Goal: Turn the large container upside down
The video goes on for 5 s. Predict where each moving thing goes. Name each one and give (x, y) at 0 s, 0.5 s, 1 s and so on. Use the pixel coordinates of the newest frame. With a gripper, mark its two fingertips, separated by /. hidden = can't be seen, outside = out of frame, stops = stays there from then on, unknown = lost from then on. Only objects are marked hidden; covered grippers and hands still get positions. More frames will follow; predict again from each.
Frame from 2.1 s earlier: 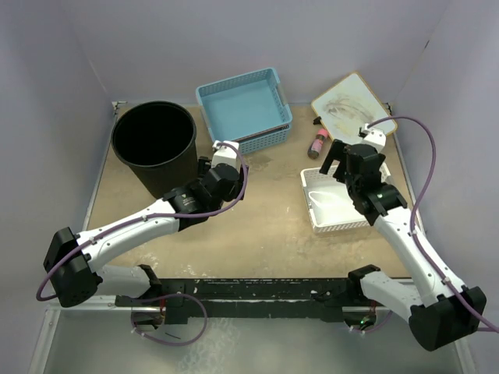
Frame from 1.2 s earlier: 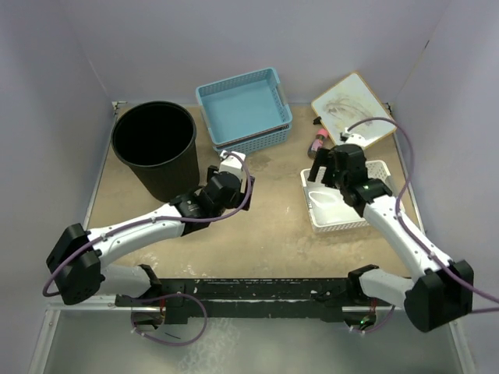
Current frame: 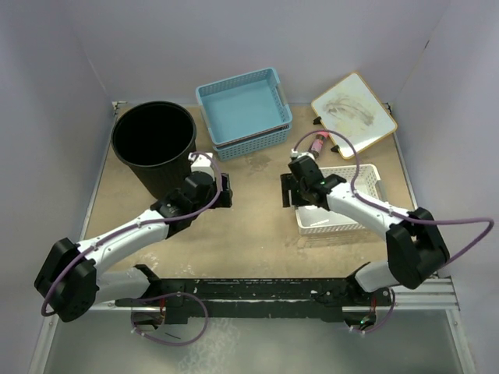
white perforated basket: (340, 201) (323, 188) (284, 165) (244, 161) (221, 163) (227, 176) (243, 186) (250, 188) (250, 188) (251, 188) (277, 193)
robot's left gripper: (206, 191)/(231, 192) (215, 189)/(239, 190) (202, 166)/(226, 167) (187, 161)/(210, 162) (181, 151)/(205, 152) (182, 150)/(207, 150) (189, 154)/(216, 156) (199, 174)/(225, 176) (209, 168)/(234, 163) (205, 181)/(228, 175) (231, 187)/(255, 187)
robot's right gripper: (285, 202)/(305, 199) (284, 189)/(286, 189) (257, 155)/(258, 156) (228, 149)/(229, 150) (213, 146)/(214, 147) (237, 159)/(237, 161) (291, 188)/(305, 201) (315, 188)/(337, 197) (327, 191)/(349, 201) stops

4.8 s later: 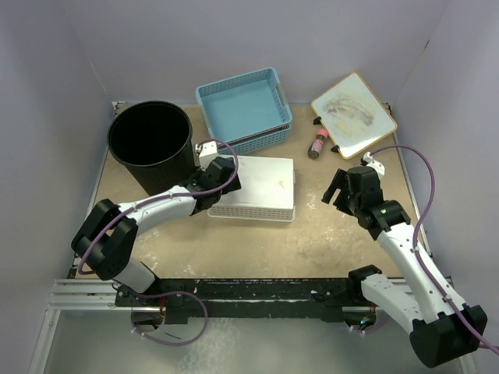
white perforated basket: (252, 189) (306, 198) (308, 199) (310, 199) (336, 201) (342, 201) (354, 217) (361, 220) (364, 221) (380, 224) (386, 226)
robot's left gripper: (211, 184)/(234, 179) (266, 196)/(288, 201) (227, 158)/(253, 160) (198, 158)/(226, 155) (199, 163)/(227, 162) (199, 166)/(228, 166) (196, 165)/(225, 164) (206, 166)/(234, 167) (208, 166)/(236, 167) (215, 162)/(243, 163) (230, 147)/(257, 150)
robot's right gripper: (325, 194)/(348, 204) (325, 195)/(348, 203) (284, 192)/(306, 192) (232, 186)/(252, 183) (281, 216)/(305, 214) (256, 168)/(280, 168) (282, 200)/(306, 202) (300, 206)/(325, 210) (296, 212)/(321, 217) (316, 215)/(341, 221) (330, 212)/(354, 222)

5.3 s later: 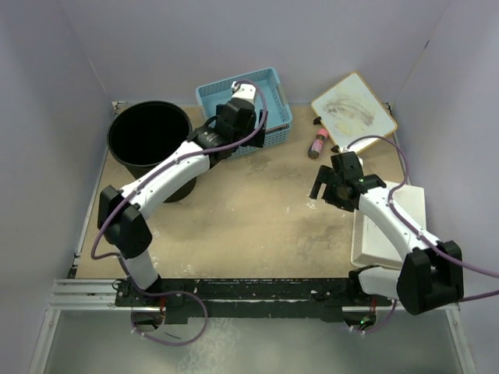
large blue basket: (244, 108) (244, 108) (244, 108) (241, 108) (235, 103) (243, 96) (296, 114) (331, 151) (333, 168) (321, 180) (310, 187)
small blue basket: (246, 122) (246, 122) (246, 122) (242, 122) (235, 123) stops
robot's left gripper: (233, 130)/(260, 135) (238, 133)/(259, 147) (242, 134)/(250, 139) (245, 134)/(249, 137) (247, 130)/(248, 131) (261, 103)/(262, 104) (299, 120)/(301, 121) (326, 145)/(327, 144) (326, 159)/(326, 158) (310, 164)/(310, 163) (287, 175)/(285, 170)
robot's right gripper: (313, 197)/(337, 205) (304, 187)/(327, 195) (306, 191)/(330, 198) (306, 192)/(329, 199) (306, 192)/(329, 199) (309, 191)/(332, 199) (361, 158)/(389, 171) (396, 154)/(428, 172) (391, 153)/(423, 170) (383, 155)/(414, 171) (375, 157)/(405, 172)

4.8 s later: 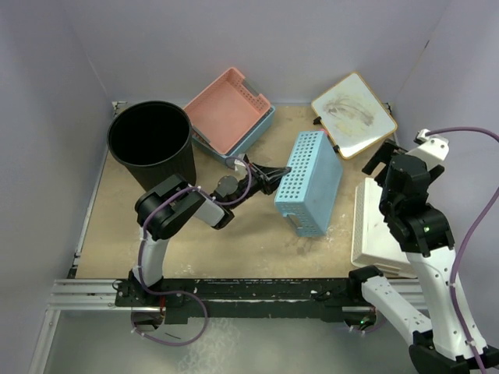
white perforated basket: (389, 228) (391, 228) (394, 228) (394, 228) (404, 228) stops
large blue basket: (310, 184) (318, 198) (328, 214) (329, 214) (336, 218) stops
small blue basket: (232, 124) (232, 124) (232, 124) (232, 124) (232, 124) (232, 124) (232, 124) (232, 124) (230, 124) (225, 124) (219, 127)
robot's left gripper: (291, 170)/(290, 169) (284, 193)/(287, 184) (266, 202)/(284, 199) (230, 160)/(254, 159) (213, 155)/(239, 155) (227, 130)/(252, 134) (220, 129)/(241, 136) (228, 130)/(247, 136) (229, 131)/(242, 136) (234, 135)/(236, 136) (250, 101)/(252, 102)
robot's right gripper: (377, 155)/(408, 170) (366, 159)/(397, 172) (337, 164)/(365, 171) (278, 188)/(300, 187) (278, 199)/(302, 201) (283, 189)/(307, 190) (288, 189)/(313, 190) (291, 193)/(316, 194) (293, 192)/(319, 193) (293, 191)/(318, 192) (291, 188)/(317, 190)

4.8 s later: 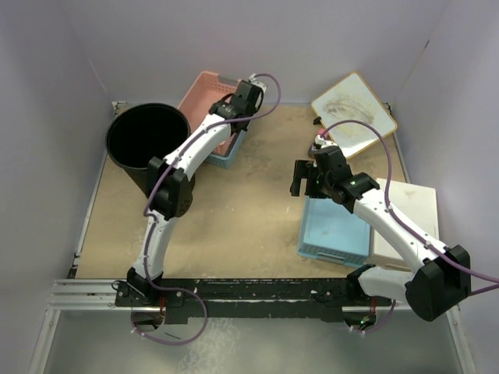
pink perforated basket: (214, 112) (253, 93) (277, 144) (279, 163) (271, 173) (268, 180) (266, 187) (270, 193) (269, 199) (264, 202) (264, 202)
robot's left gripper: (236, 121)/(237, 122) (263, 94)/(265, 95) (279, 136)/(280, 135) (271, 152)/(271, 151) (259, 159)/(259, 158) (254, 170)/(254, 169) (250, 178)/(250, 177) (245, 191)/(246, 189) (227, 186)/(240, 181) (221, 169)/(238, 167) (181, 146)/(205, 138)
robot's right gripper: (292, 189)/(317, 190) (306, 182)/(333, 186) (347, 156)/(378, 165) (339, 160)/(370, 168) (333, 164)/(363, 173) (328, 167)/(358, 175) (326, 167)/(355, 175) (325, 167)/(354, 174) (322, 167)/(351, 174) (283, 185)/(308, 181) (234, 256)/(250, 235)

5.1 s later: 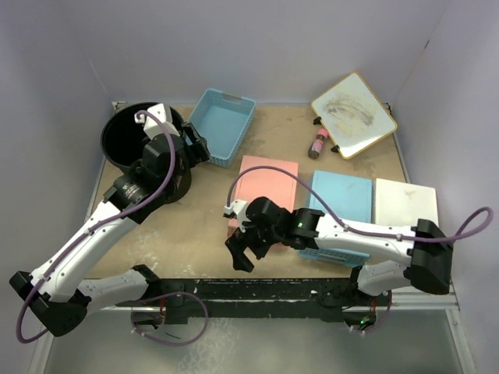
pink perforated basket: (264, 202) (274, 160) (278, 143) (280, 133) stops
small blue basket: (220, 127) (220, 127) (220, 127) (220, 127) (220, 127) (220, 127) (214, 128) (225, 99) (255, 117) (270, 153) (270, 184)
robot's left gripper: (180, 147)/(204, 140) (178, 158)/(201, 151) (180, 161)/(204, 155) (181, 153)/(206, 147) (232, 123)/(257, 123) (227, 130)/(243, 131) (237, 137)/(239, 137) (242, 105)/(244, 106) (267, 114)/(268, 114) (268, 151)/(268, 151) (266, 176)/(266, 176)
robot's right gripper: (235, 265)/(249, 244) (246, 209)/(269, 197) (245, 195)/(269, 186) (252, 166)/(276, 161) (275, 185)/(302, 184) (299, 189)/(327, 190) (298, 193)/(327, 194) (299, 191)/(327, 192) (322, 167)/(355, 169) (332, 132)/(368, 138) (328, 142)/(363, 145)

